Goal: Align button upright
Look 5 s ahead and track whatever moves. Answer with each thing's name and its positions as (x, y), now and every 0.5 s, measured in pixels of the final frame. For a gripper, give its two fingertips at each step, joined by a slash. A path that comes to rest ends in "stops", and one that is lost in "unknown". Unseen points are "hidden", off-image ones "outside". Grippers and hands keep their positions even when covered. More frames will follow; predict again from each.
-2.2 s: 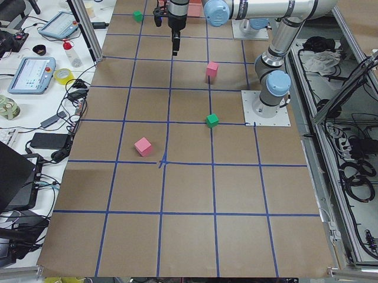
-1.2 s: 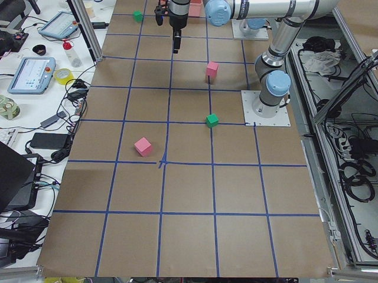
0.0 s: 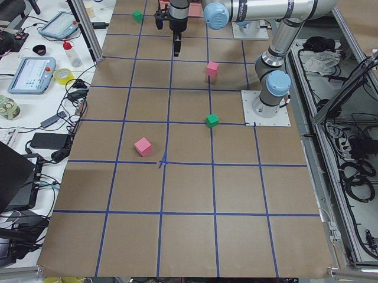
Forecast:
robot's right gripper: (184, 8)/(185, 1) (185, 10)/(185, 3) (186, 10)/(187, 7) (185, 0)/outside outside (175, 13)/(174, 10) (180, 47)/(179, 43) (182, 60)/(180, 57) (182, 63)/(181, 60) (178, 52)/(175, 44) (181, 9)/(178, 1)

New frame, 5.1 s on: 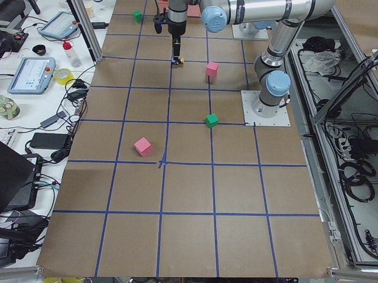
robot's left gripper: (176, 60)/(175, 48) (176, 61)/(175, 48) (176, 61)/(176, 49) (174, 52)/(175, 41) (178, 51)/(179, 40) (181, 55)/(181, 44) (185, 56)/(183, 46) (183, 60)/(181, 51) (182, 63)/(180, 54) (182, 63)/(181, 55) (183, 63)/(183, 60)
robot's right gripper: (184, 1)/outside outside outside outside outside outside stops

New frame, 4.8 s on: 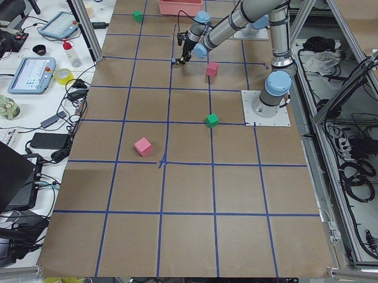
robot's left gripper: (183, 64)/(182, 59) (181, 61)/(181, 57) (181, 56)/(179, 52) (183, 52)/(178, 48) (187, 48)/(181, 45) (187, 49)/(182, 46) (188, 50)/(183, 48) (190, 52)/(181, 48) (185, 53)/(173, 47) (176, 51)/(165, 42) (171, 49)/(168, 36)

